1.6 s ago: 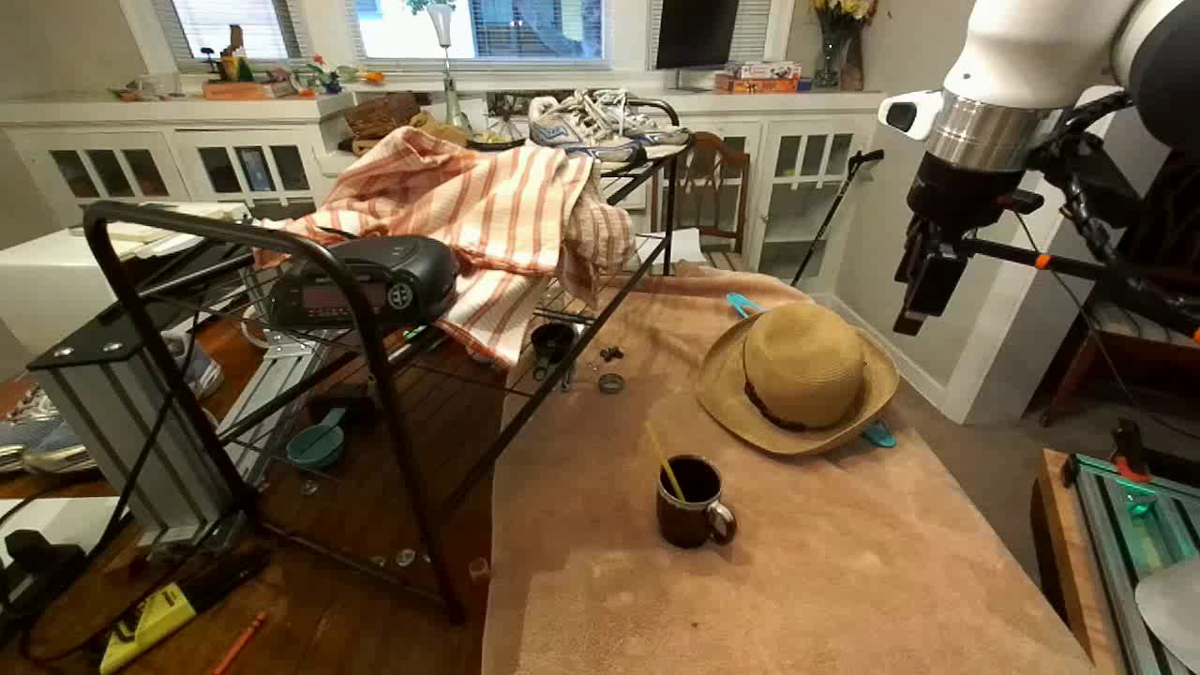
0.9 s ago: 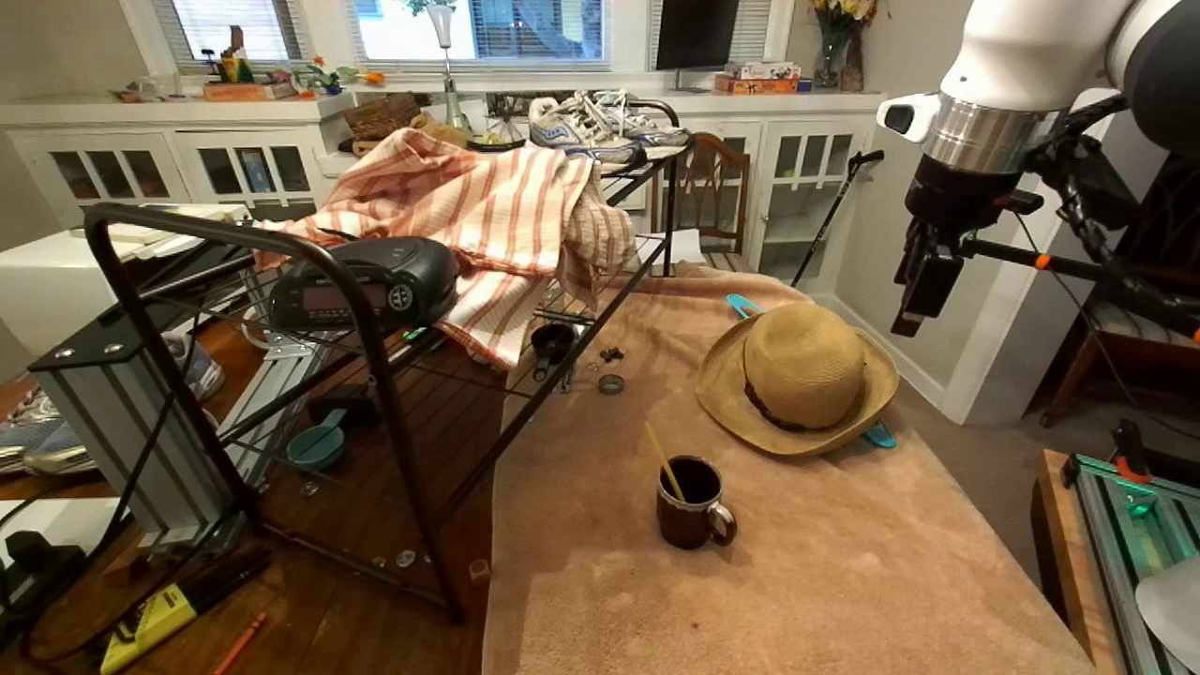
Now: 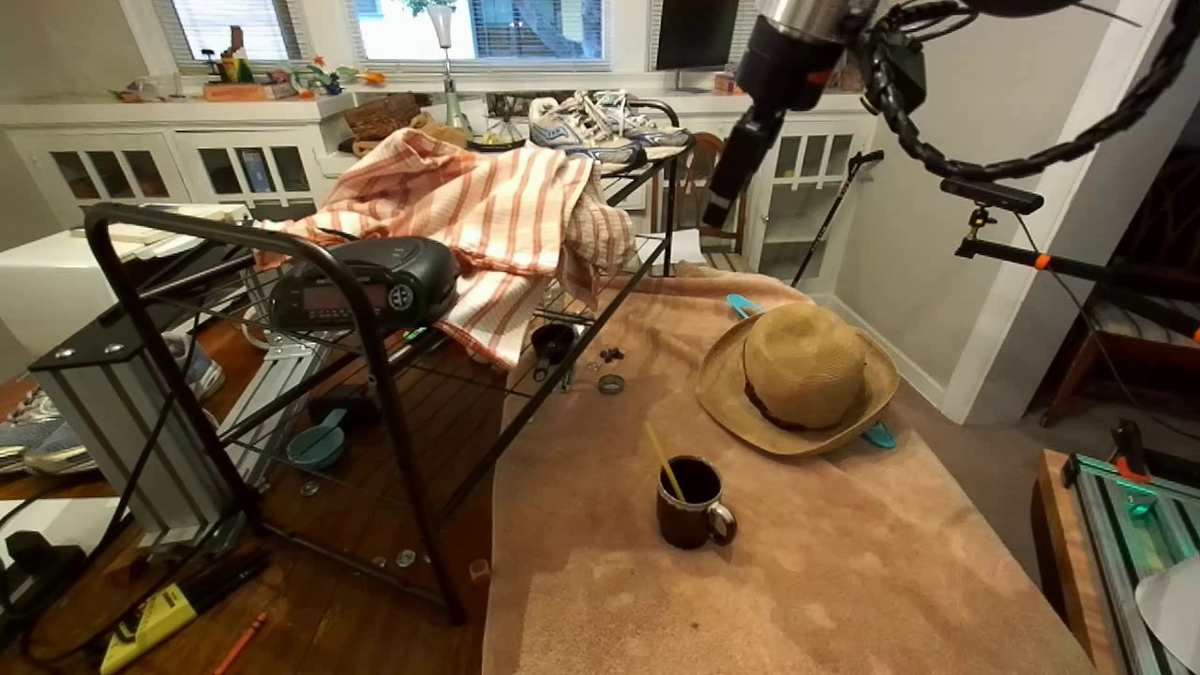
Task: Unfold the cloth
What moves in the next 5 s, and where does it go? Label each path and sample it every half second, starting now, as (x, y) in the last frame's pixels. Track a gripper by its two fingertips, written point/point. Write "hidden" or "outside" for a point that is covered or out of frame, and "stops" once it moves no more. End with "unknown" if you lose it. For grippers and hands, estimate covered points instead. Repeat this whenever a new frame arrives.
orange and white striped cloth: (476, 221) (476, 221) (476, 221) (476, 221) (479, 225) (482, 225) (487, 206) (480, 174) (470, 163) (479, 156) (508, 152)
gripper: (736, 189)/(715, 224) (622, 144)/(589, 171) (557, 143)/(517, 169) (552, 167)/(515, 199) (546, 184)/(528, 200) (537, 183)/(534, 185) (531, 118)/(528, 119) outside outside outside outside

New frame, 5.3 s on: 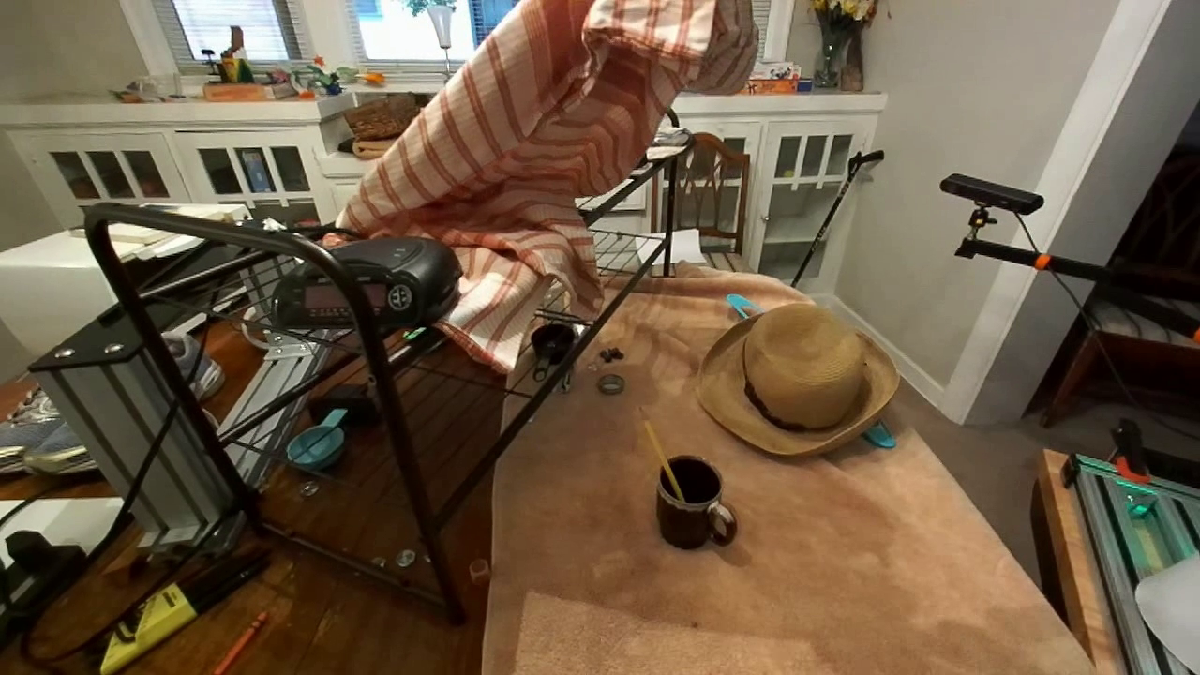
orange and white striped cloth: (529, 150) (565, 191) (565, 222) (557, 251) (531, 275) stops
gripper: outside (742, 4)/(740, 6) (772, 138)/(770, 142) (752, 237)/(751, 241) (720, 236)/(715, 265) (696, 93)/(672, 135) (671, 87)/(635, 111) (672, 84)/(635, 108) (653, 103)/(599, 116) (614, 108)/(547, 109) (611, 131)/(544, 129)

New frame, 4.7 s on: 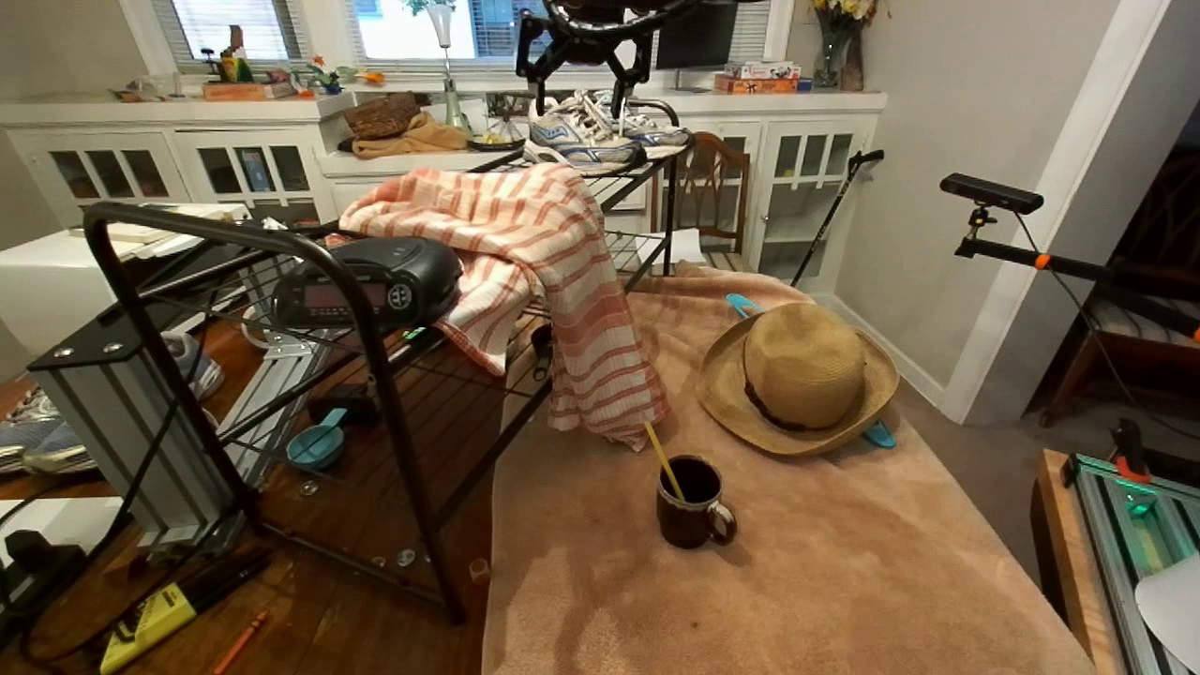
gripper: (614, 114)/(545, 113) (601, 145)/(535, 140) (594, 164)/(532, 157) (606, 182)/(548, 178) (585, 191)/(562, 190) (566, 176)/(563, 175) (551, 134)/(548, 133) (522, 102)/(518, 102) (499, 131)/(495, 131) (497, 183)/(493, 183) (507, 216)/(493, 219)

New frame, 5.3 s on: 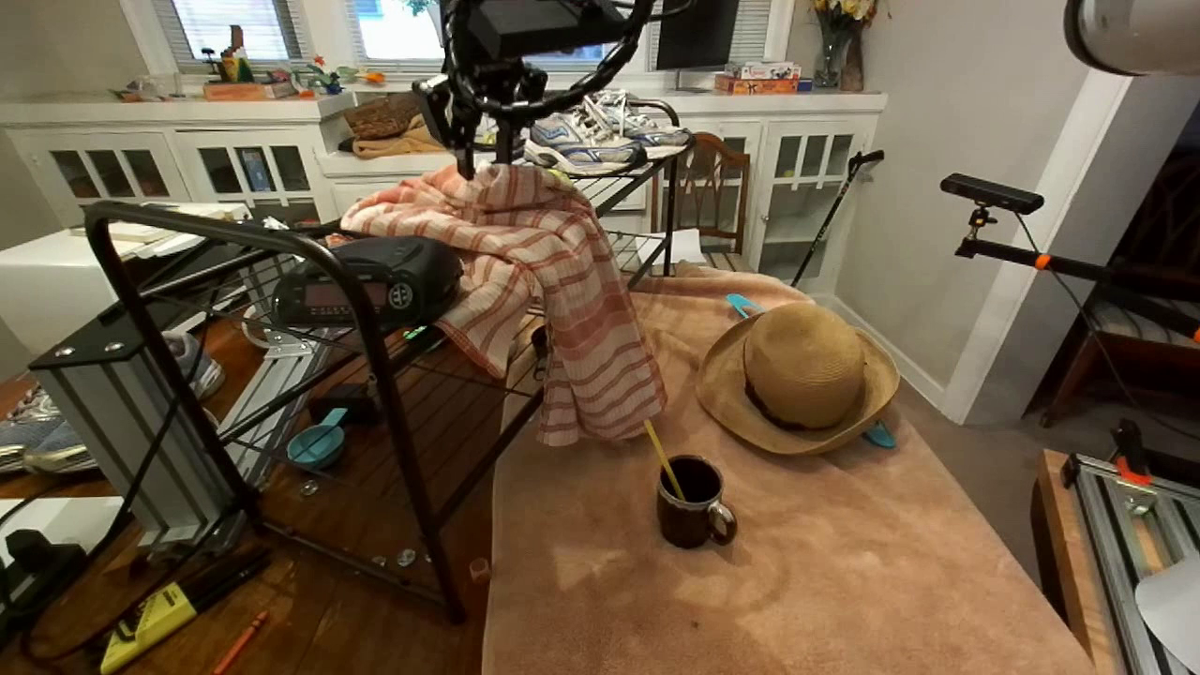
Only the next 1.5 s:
gripper: (504, 166)/(471, 177) (541, 37)/(483, 56) (583, 19)/(546, 44) (618, 39)/(596, 61)

